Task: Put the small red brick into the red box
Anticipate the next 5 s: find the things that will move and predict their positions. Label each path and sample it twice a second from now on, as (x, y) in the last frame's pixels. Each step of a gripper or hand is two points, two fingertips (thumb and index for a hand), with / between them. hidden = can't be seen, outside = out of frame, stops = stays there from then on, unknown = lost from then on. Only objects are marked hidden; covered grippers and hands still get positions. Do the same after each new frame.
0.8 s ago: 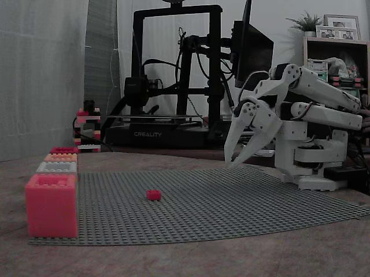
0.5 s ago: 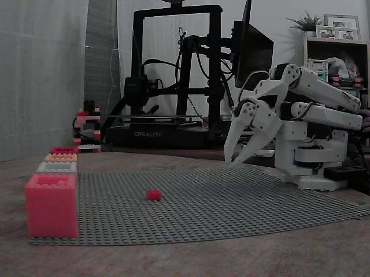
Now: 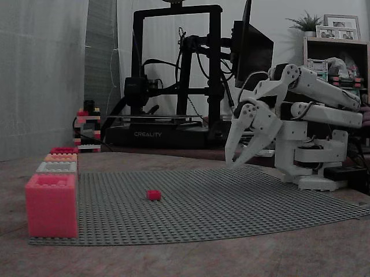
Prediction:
small red brick: (154, 195) (154, 195) (154, 195) (154, 195) (154, 195) (154, 195) (154, 195) (154, 195) (145, 187) (103, 146) (73, 126)
human hand: (363, 108)/(360, 111) (350, 89)/(348, 93) (341, 85)/(339, 91) (338, 86)/(336, 92) (337, 86)/(335, 92) (337, 86)/(335, 92) (337, 86)/(335, 92) (336, 87)/(334, 93) (335, 87)/(333, 93) (331, 87)/(328, 94) (327, 89)/(324, 96)
gripper: (231, 168)/(231, 168) (196, 151)/(183, 147) (166, 184)/(149, 184) (159, 196)/(141, 195) (158, 195)/(139, 195) (167, 191)/(147, 193) (163, 192)/(144, 193) (162, 196)/(147, 196) (159, 199)/(152, 199) (95, 144)/(89, 141) (72, 128)/(69, 124)

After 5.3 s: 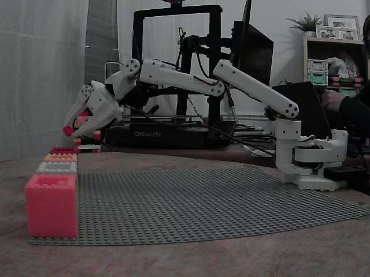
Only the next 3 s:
human hand: (325, 91)/(323, 98) (325, 91)/(322, 98) (339, 82)/(336, 89) (360, 94)/(357, 100) (365, 109)/(362, 114) (365, 114)/(363, 118) (365, 115)/(363, 119)
gripper: (68, 139)/(65, 134) (64, 144)/(58, 136) (75, 129)/(75, 128) (175, 142)/(175, 142) (230, 171)/(230, 171) (230, 167)/(230, 167) (230, 166)/(230, 166)

